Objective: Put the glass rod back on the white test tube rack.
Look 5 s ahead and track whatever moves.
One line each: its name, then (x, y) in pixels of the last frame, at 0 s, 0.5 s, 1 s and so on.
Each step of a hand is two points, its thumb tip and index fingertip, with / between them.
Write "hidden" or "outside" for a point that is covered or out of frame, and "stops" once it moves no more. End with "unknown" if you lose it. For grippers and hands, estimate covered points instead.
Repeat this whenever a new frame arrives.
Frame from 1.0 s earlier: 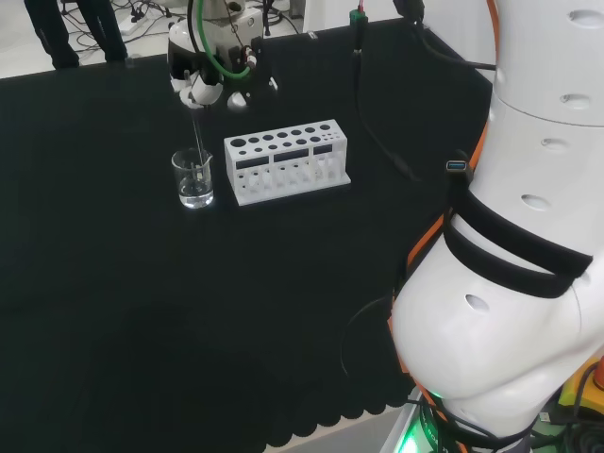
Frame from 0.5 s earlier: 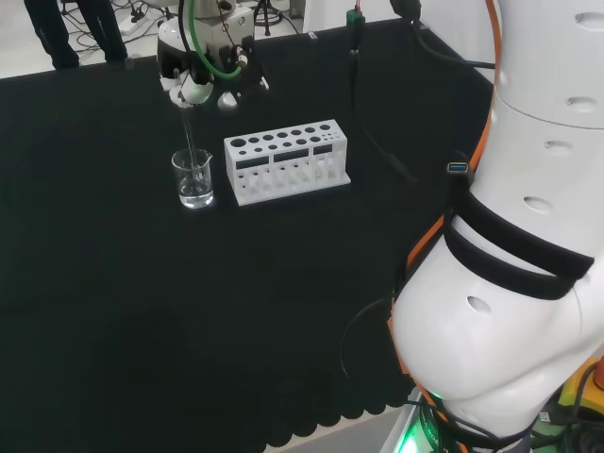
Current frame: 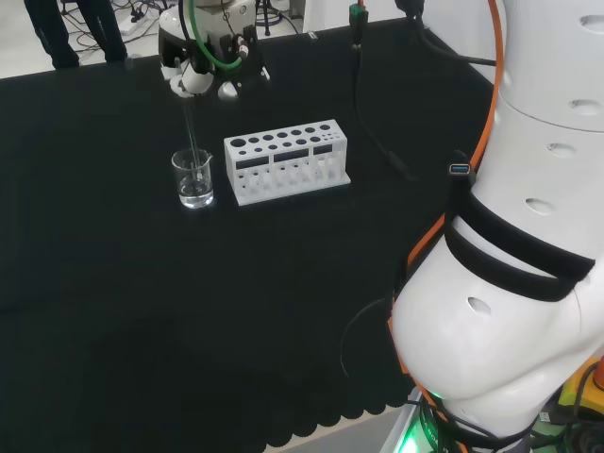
glass rod: (188, 115) (192, 105) (204, 87) (220, 78) (238, 73) (255, 70) (273, 66) (275, 64) (277, 64) (277, 67) (280, 72)
five-fingered robot hand: (181, 90)/(173, 76) (187, 78)/(178, 65) (199, 59)/(191, 45) (215, 49)/(207, 35) (233, 46)/(226, 32) (251, 43)/(244, 29) (270, 40)/(263, 26) (273, 38)/(266, 24) (274, 37)/(268, 23) (274, 41)/(268, 26) (277, 46)/(271, 31)

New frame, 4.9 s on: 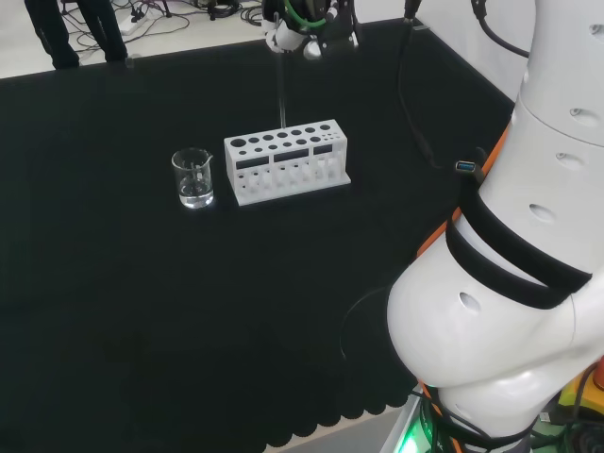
glass rod: (280, 72) (279, 75) (281, 79) (280, 87) (279, 97) (279, 103) (280, 108) (280, 113) stops
five-fingered robot hand: (277, 45)/(271, 30) (277, 48)/(270, 33) (278, 52)/(271, 37) (278, 60)/(271, 46) (277, 71)/(270, 57) (277, 78)/(270, 64) (277, 83)/(271, 69) (277, 88)/(271, 75) (281, 88)/(270, 71) (284, 89)/(268, 68) (287, 90)/(267, 65)

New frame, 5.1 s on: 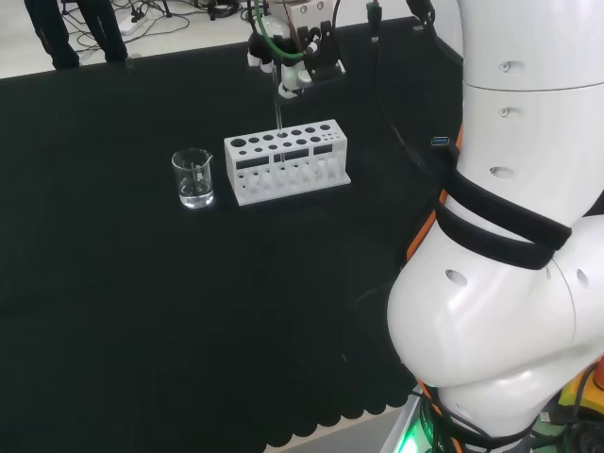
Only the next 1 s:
five-fingered robot hand: (287, 92)/(267, 68) (290, 89)/(270, 63) (295, 80)/(276, 54)

